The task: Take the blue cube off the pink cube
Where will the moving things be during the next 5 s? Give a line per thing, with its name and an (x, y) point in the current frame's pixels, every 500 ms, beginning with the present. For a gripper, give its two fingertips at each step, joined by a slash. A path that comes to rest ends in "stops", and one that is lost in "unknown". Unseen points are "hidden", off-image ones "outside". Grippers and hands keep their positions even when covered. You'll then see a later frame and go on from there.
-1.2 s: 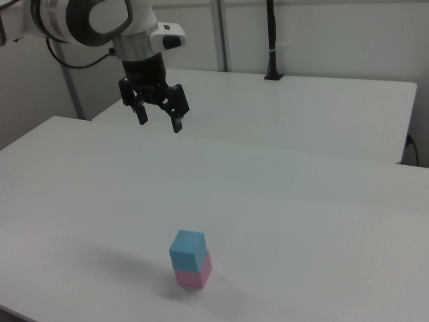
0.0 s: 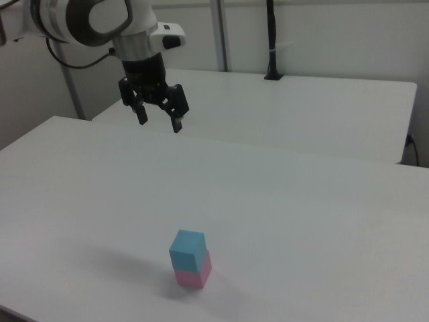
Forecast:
blue cube: (188, 251) (188, 251) (188, 251) (188, 251) (188, 251) (188, 251) (188, 251) (184, 238) (176, 215) (167, 198) (149, 197)
gripper: (176, 130)/(145, 123) (174, 134)/(143, 126) (190, 143)/(151, 142) (202, 187)/(163, 186) (203, 231)/(165, 225) (203, 244)/(169, 237) (201, 248)/(171, 242) (197, 246)/(177, 242) (197, 211)/(179, 209) (171, 197)/(156, 194) (153, 194)/(139, 190)

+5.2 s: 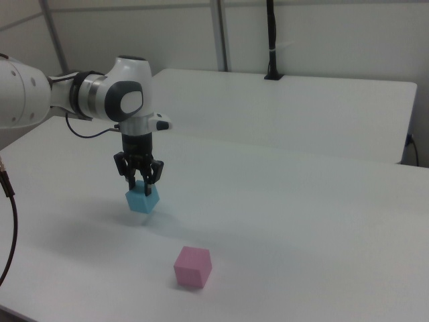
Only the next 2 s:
blue cube: (142, 197) (137, 201) stops
gripper: (146, 195)/(132, 191) (143, 200)/(123, 194) (148, 182)/(123, 175) (156, 140)/(131, 129) (173, 131)/(144, 122)

